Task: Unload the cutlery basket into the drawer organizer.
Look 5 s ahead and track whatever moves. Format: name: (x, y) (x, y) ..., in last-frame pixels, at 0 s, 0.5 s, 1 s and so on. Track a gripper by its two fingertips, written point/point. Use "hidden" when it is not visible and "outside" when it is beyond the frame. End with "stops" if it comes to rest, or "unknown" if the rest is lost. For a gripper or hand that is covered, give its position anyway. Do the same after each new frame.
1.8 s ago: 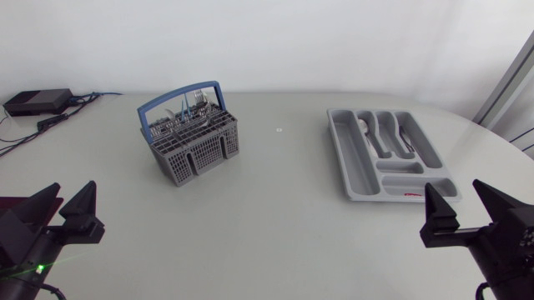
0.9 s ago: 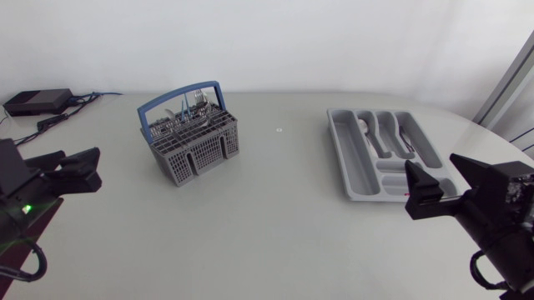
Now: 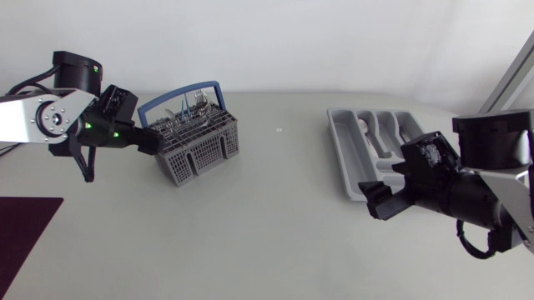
gray cutlery basket with blue handle: (191, 140) (191, 140) (218, 153) (242, 176) (248, 179) (246, 181) stops
silver fork: (202, 136) (202, 136) (229, 152) (253, 181) (257, 186) (256, 188) hidden hidden hidden hidden hidden
robot's left gripper: (137, 137)/(167, 148) (148, 133)/(161, 136) (172, 140)/(180, 144) (198, 165)/(203, 172) (202, 160)/(206, 168) (183, 143)/(194, 164) (235, 151)/(259, 180) (252, 173)/(271, 197) (255, 181)/(262, 189) (251, 171)/(256, 176) (246, 173)/(253, 183)
robot's right gripper: (356, 188)/(392, 169) (353, 190)/(388, 170) (358, 196)/(392, 174) (343, 213)/(371, 183) (293, 191)/(309, 163) (303, 188)/(321, 154) (319, 207)/(338, 171) (321, 216)/(340, 180) (323, 224)/(342, 187) stops

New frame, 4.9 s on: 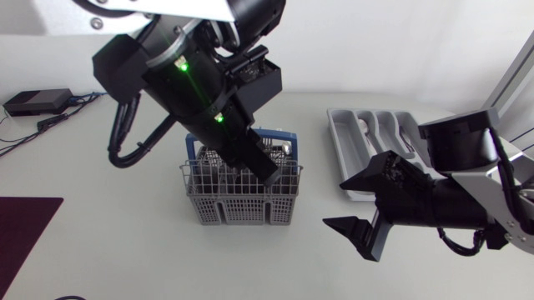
robot's left gripper: (245, 165)/(252, 173) (237, 178)/(245, 189) (211, 162)/(217, 176) (241, 183)/(246, 204) (242, 179)/(248, 202) (245, 180)/(246, 184) (241, 185)/(242, 189) (239, 186)/(241, 190) (241, 185)/(243, 188) (246, 190)/(248, 193) (235, 177)/(248, 201)
robot's right gripper: (322, 225)/(341, 188) (320, 227)/(339, 192) (319, 229)/(337, 194) (319, 236)/(337, 202) (322, 242)/(339, 207) (322, 243)/(339, 208) (320, 245)/(337, 209) (318, 249)/(334, 212) (312, 244)/(328, 208) (310, 244)/(326, 208) (308, 246)/(323, 209)

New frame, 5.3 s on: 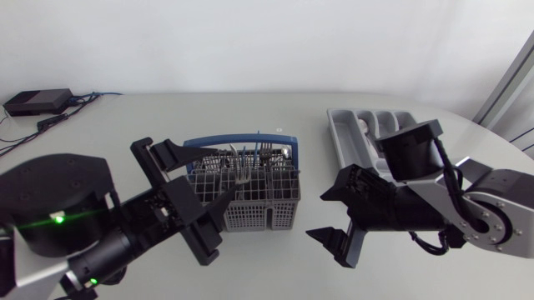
gray cutlery basket with blue handle: (243, 184) (243, 184) (243, 184) (243, 184) (243, 184) (243, 184) (246, 183) (249, 181) (253, 178) (257, 177) (261, 176)
silver fork: (243, 188) (243, 188) (242, 188) (242, 187) (242, 187) (241, 187) (238, 184) (241, 179) (244, 175) (250, 172) (256, 170)
robot's left gripper: (218, 157)/(241, 201) (212, 181)/(230, 218) (208, 176)/(225, 207) (204, 181)/(218, 217) (213, 192)/(223, 227) (214, 193)/(224, 228) (219, 192)/(229, 227) (222, 190)/(233, 223) (226, 185)/(243, 217) (228, 186)/(245, 217) (233, 184)/(250, 214)
robot's right gripper: (306, 236)/(322, 199) (269, 194)/(284, 169) (268, 186)/(288, 157) (237, 229)/(252, 186) (232, 217)/(243, 179) (234, 195)/(238, 178) (232, 185)/(233, 180) (235, 175)/(236, 174) (242, 166)/(242, 165) (248, 163)/(248, 162) (255, 160)/(256, 160)

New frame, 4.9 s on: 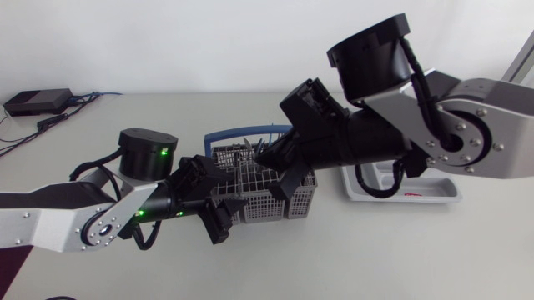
gray cutlery basket with blue handle: (260, 176) (262, 175) (263, 174) (266, 178) (268, 177) (271, 176) stops
silver fork: (255, 171) (257, 169) (258, 172) (266, 180) (284, 174) (301, 167) (317, 166) (326, 175) (331, 178) (327, 185) (324, 190)
robot's left gripper: (233, 184)/(249, 215) (234, 179)/(251, 211) (239, 179)/(257, 212) (256, 183)/(272, 216) (259, 181)/(276, 213) (248, 169)/(266, 213) (282, 175)/(295, 226) (300, 193)/(307, 229) (305, 215)/(306, 220) (299, 214)/(299, 218) (302, 233)/(301, 238)
robot's right gripper: (254, 161)/(255, 161) (257, 157)/(257, 156) (259, 162)/(259, 162) (264, 176)/(264, 176) (266, 147)/(267, 146) (312, 141)/(312, 140) (314, 171)/(314, 170) (329, 178)/(330, 177) (332, 181)/(332, 180) (359, 206)/(362, 151) (344, 228)/(342, 171)

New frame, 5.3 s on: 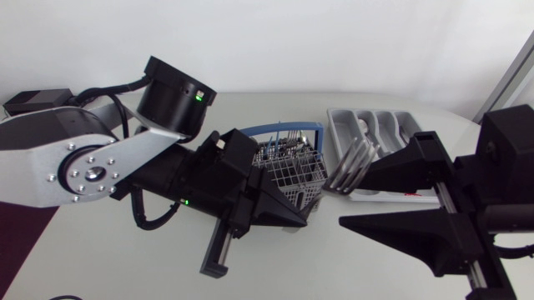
silver fork: (329, 188) (335, 190) (340, 193) (360, 174) (397, 132) (407, 118) (402, 120) (400, 125) (390, 132) (384, 136) (384, 136)
robot's left gripper: (303, 233)/(303, 238) (308, 236)/(307, 241) (308, 240)/(308, 245) (297, 160)/(304, 200) (272, 136)/(289, 182) (249, 136)/(267, 184) (237, 136)/(256, 188) (229, 138)/(249, 191) (227, 140)/(246, 193) (226, 144)/(245, 197) (228, 148)/(247, 202)
robot's right gripper: (334, 222)/(334, 182) (317, 211)/(318, 198) (313, 207)/(313, 206) (346, 188)/(346, 188) (398, 131)/(398, 131) (407, 117)/(407, 117) (407, 117)/(407, 117) (399, 127)/(399, 127) (391, 132)/(397, 132) (378, 120)/(410, 120) (358, 128)/(395, 130)

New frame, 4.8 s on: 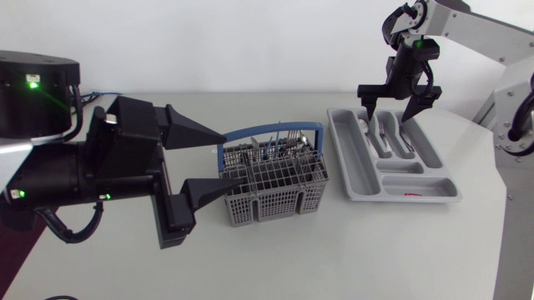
gray cutlery basket with blue handle: (273, 176) (273, 176) (273, 176) (273, 176) (273, 176) (265, 175) (249, 168) (249, 169) (250, 174) (251, 179) (251, 181)
robot's left gripper: (227, 147)/(246, 200) (235, 158)/(253, 211) (236, 175)/(253, 224) (238, 187)/(254, 232) (236, 214)/(246, 264) (232, 205)/(243, 245) (203, 188)/(218, 223) (203, 189)/(217, 223) (201, 187)/(209, 201) (208, 180)/(211, 184) (198, 166)/(201, 169)
robot's right gripper: (368, 123)/(403, 124) (352, 137)/(387, 138) (327, 155)/(359, 151) (319, 172)/(350, 167) (327, 147)/(357, 144) (310, 135)/(336, 139) (301, 146)/(327, 146) (305, 137)/(310, 137) (291, 145)/(291, 145) (265, 169)/(265, 169) (312, 160)/(312, 160)

